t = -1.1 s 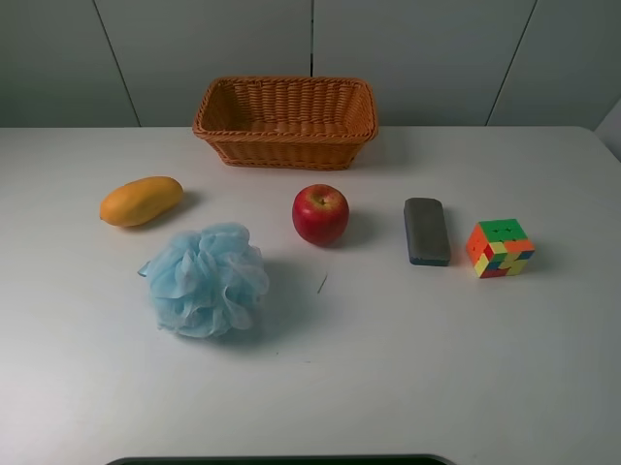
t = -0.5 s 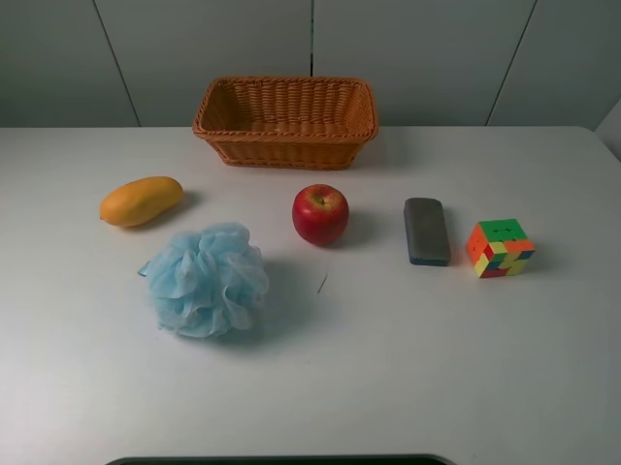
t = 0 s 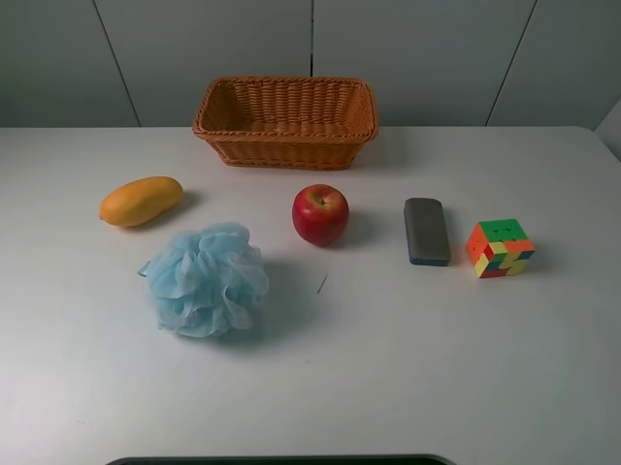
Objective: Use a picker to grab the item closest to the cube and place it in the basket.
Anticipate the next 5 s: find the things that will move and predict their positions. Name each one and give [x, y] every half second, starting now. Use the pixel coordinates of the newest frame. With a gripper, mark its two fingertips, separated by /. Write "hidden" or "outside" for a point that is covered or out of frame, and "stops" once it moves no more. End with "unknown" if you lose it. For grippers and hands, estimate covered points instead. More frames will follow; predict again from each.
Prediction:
grey and blue board eraser: [427, 232] [427, 232] [427, 232] [427, 232] [427, 232] [423, 232] [419, 159] [416, 69] [383, 6] [310, 59] [296, 103]
black robot gripper: outside [495, 82]/[587, 80] [402, 166]/[471, 167] [391, 213]/[455, 212] [392, 235]/[453, 233] [400, 240]/[446, 237] outside outside outside [292, 67]/[331, 61] [273, 96]/[320, 88]

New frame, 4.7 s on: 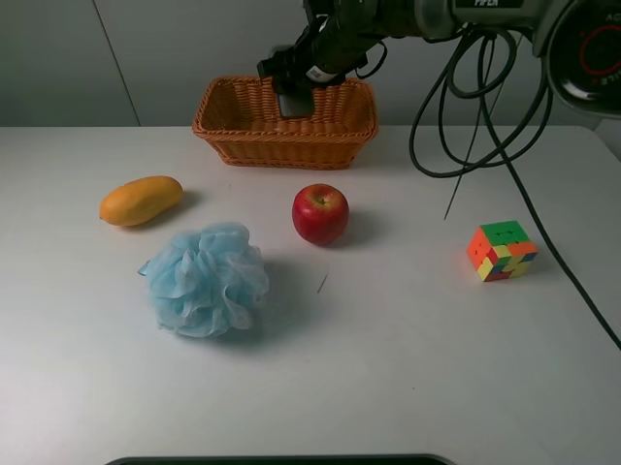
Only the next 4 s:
grey and blue board eraser: [292, 83] [298, 115] [301, 131] stops
black robot gripper: [276, 93]/[313, 88] [271, 97]/[323, 88] [299, 59]/[360, 47] [334, 11]/[398, 0] outside outside outside outside outside

